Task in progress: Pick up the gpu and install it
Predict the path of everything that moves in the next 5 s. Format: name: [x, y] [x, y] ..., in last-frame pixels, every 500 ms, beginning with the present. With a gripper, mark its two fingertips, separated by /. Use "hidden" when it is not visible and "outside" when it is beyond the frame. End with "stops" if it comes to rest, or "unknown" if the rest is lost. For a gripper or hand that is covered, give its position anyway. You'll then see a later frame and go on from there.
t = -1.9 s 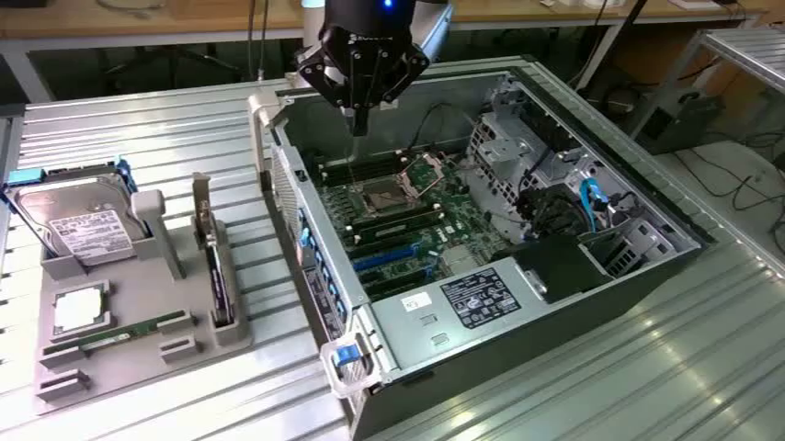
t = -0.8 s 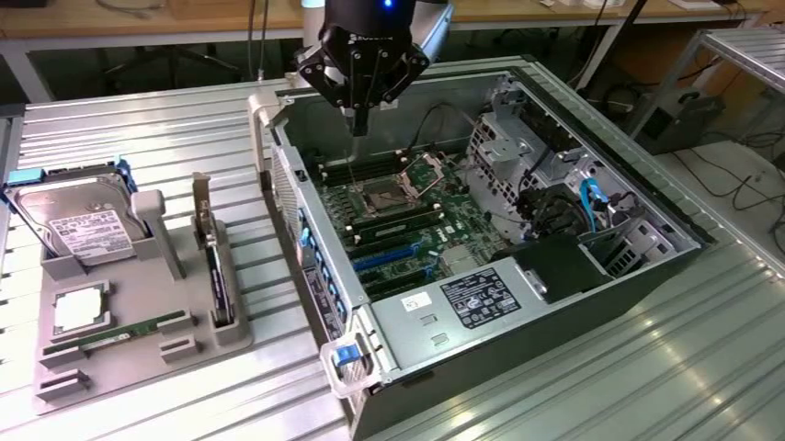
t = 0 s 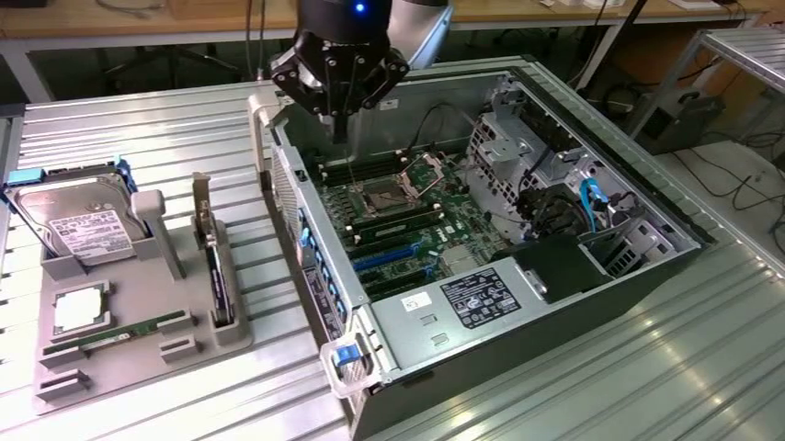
black two-finger gripper: [336, 143]/[343, 143] [314, 152]/[322, 152] [290, 161]/[298, 161] [265, 171]/[272, 171] [240, 179]/[249, 179] [216, 189]/[224, 189] [203, 195]/[211, 194] [193, 199]/[206, 197] [188, 199]/[211, 196] [184, 199]/[216, 195] [179, 200]/[221, 194]

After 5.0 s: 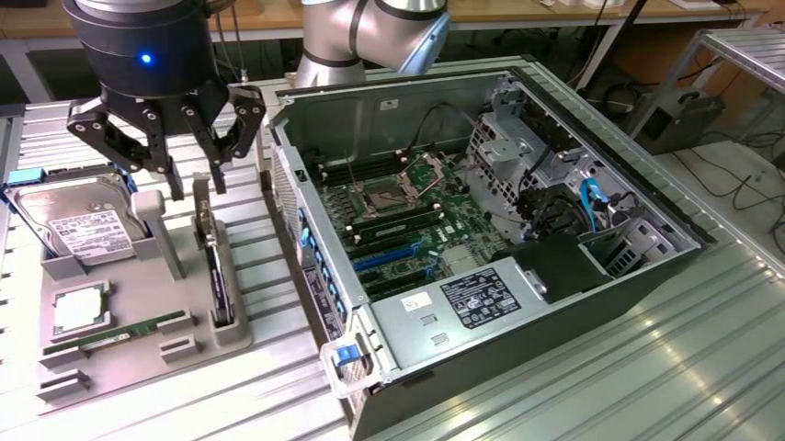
black two-finger gripper: [179, 200]/[221, 194] [182, 208]/[223, 201] [184, 216]/[224, 209] [187, 223]/[226, 216] [189, 231]/[227, 224] [190, 239]/[227, 231] [191, 246]/[228, 239] [193, 254]/[228, 246] [194, 258]/[229, 251] [196, 263]/[230, 255] [197, 267]/[230, 260]

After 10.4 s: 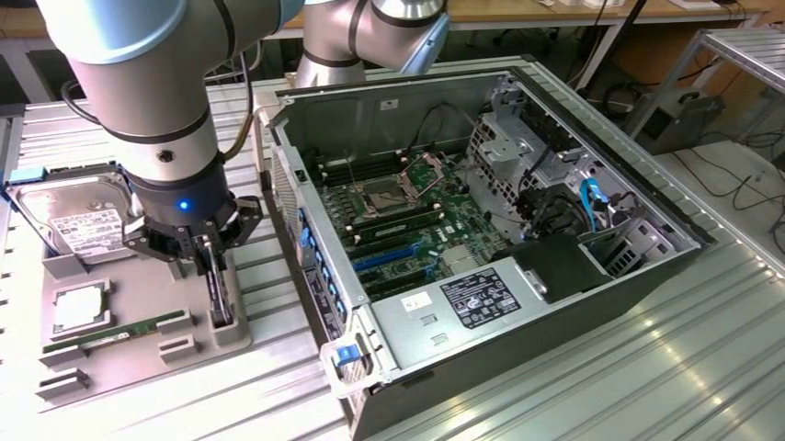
graphics card: [212, 267] [211, 266] [210, 262] [208, 254] [205, 241] [205, 227] [216, 212] [228, 197] [240, 182] [254, 168] [298, 160]
black two-finger gripper: [205, 273]/[221, 269] [204, 272]/[220, 268] [202, 268]/[219, 264] [198, 259]/[216, 255] [194, 244]/[213, 241] [194, 228]/[213, 224] [205, 211]/[225, 207] [216, 193]/[237, 189] [227, 176]/[248, 172] [240, 159]/[263, 156] [285, 150]/[305, 147]

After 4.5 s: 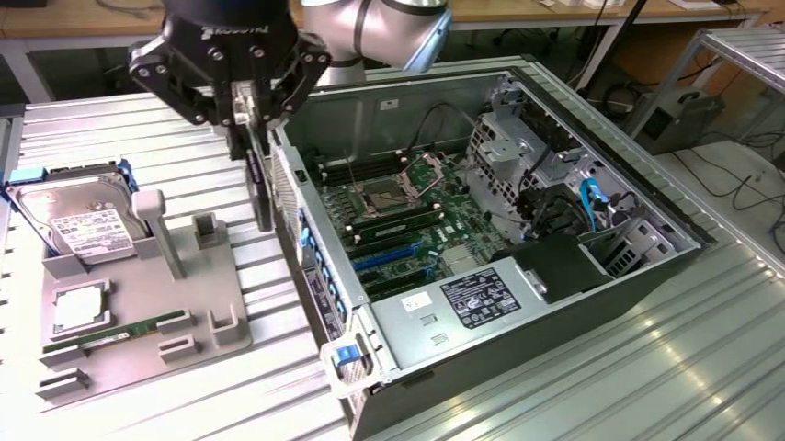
graphics card: [254, 168] [298, 160] [334, 154] [361, 151] [383, 149] [401, 149] [415, 149] [427, 149] [438, 148] stops
black two-finger gripper: [240, 159]/[263, 156] [285, 150]/[305, 147] [321, 143]/[340, 140] [348, 140]/[365, 137] [373, 142]/[389, 139] [392, 144]/[406, 140] [407, 145]/[420, 141] [419, 146]/[432, 142] [431, 147]/[443, 143] stops

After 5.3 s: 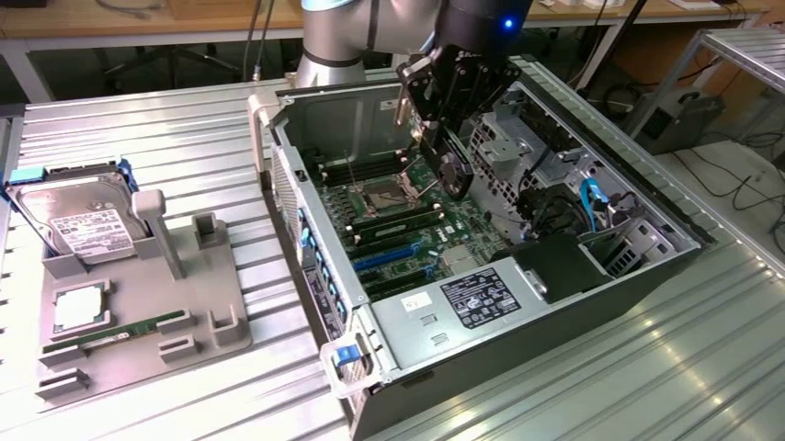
graphics card: [440, 148] [439, 148] [438, 148] [435, 147] [432, 147] [431, 147] [429, 147] [427, 148] [425, 150] stops

